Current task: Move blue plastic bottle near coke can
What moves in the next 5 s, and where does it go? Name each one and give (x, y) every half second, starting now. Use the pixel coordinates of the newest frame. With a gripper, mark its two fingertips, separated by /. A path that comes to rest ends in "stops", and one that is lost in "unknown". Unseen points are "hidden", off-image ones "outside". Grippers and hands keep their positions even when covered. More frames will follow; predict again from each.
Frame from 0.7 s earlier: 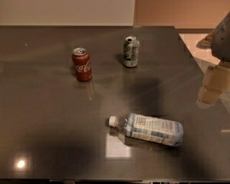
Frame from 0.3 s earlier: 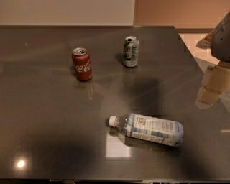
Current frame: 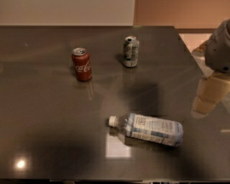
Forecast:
blue plastic bottle: (148, 129) (148, 129) (148, 129) (148, 129) (147, 127) (143, 120) (136, 108) (123, 100) (110, 91) (100, 85) (95, 84)
robot gripper: (197, 115)/(193, 54) (186, 136)/(178, 73) (178, 153)/(167, 90) (171, 155)/(162, 101) (167, 147)/(160, 108) (162, 133)/(157, 107) (155, 118)/(149, 93) (142, 109)/(136, 86) (128, 99)/(124, 78) (117, 92)/(113, 72) (111, 91)/(109, 72)

